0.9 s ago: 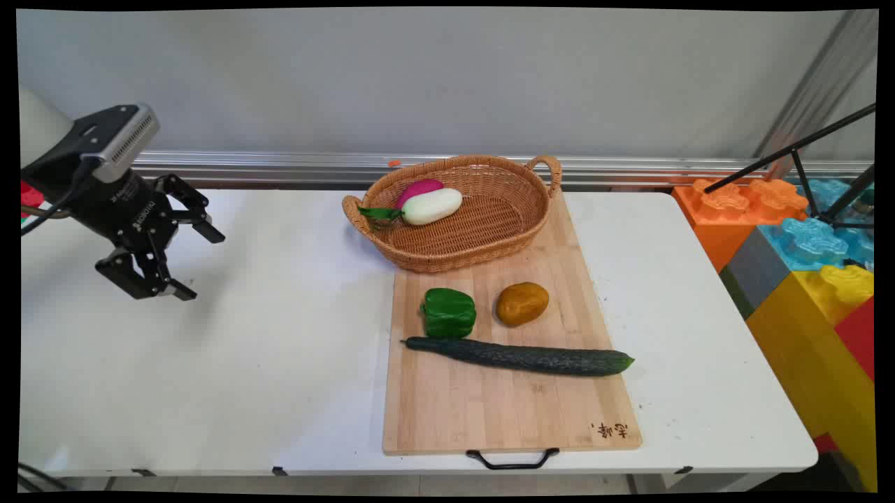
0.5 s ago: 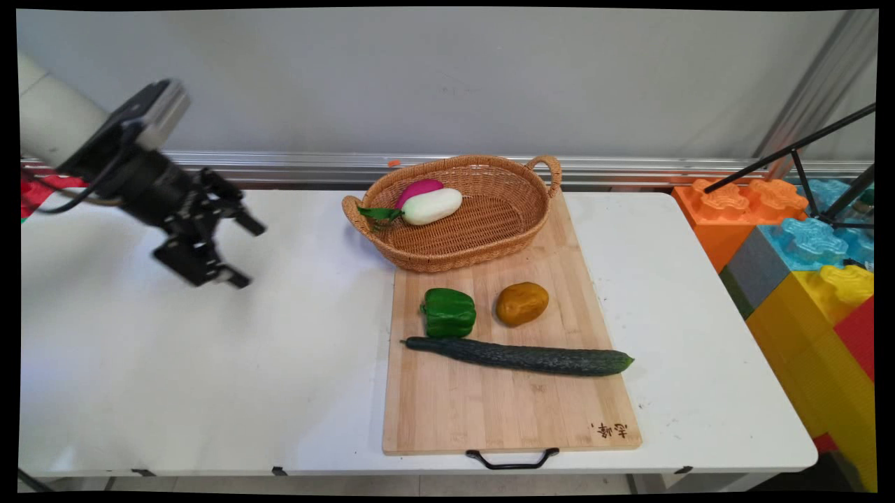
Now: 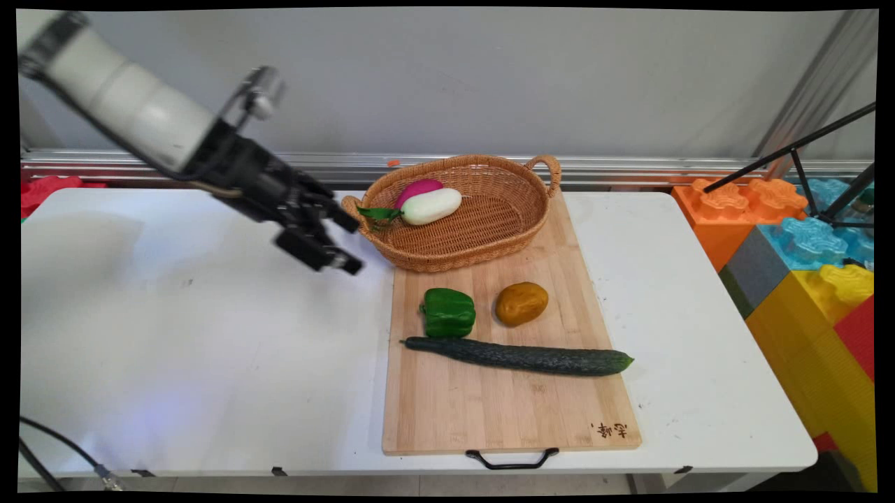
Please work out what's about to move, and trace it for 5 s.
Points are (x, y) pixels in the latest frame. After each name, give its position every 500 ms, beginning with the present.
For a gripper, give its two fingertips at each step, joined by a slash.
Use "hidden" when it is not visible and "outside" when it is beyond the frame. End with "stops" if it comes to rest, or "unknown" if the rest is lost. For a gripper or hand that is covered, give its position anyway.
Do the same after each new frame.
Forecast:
yellow-brown potato: (522, 303) (522, 303) (522, 303) (522, 303) (522, 303) (520, 301) (523, 275) (533, 213) (543, 152) (503, 147) (490, 169)
black robot gripper: (358, 267)/(355, 228) (459, 281)/(443, 238) (500, 290)/(484, 257) (525, 300)/(509, 272) (530, 309)/(515, 279) (526, 309)/(517, 284) (524, 282)/(520, 261) (535, 220)/(530, 199) (545, 159)/(540, 138) (507, 152)/(501, 134) (498, 173)/(492, 154)

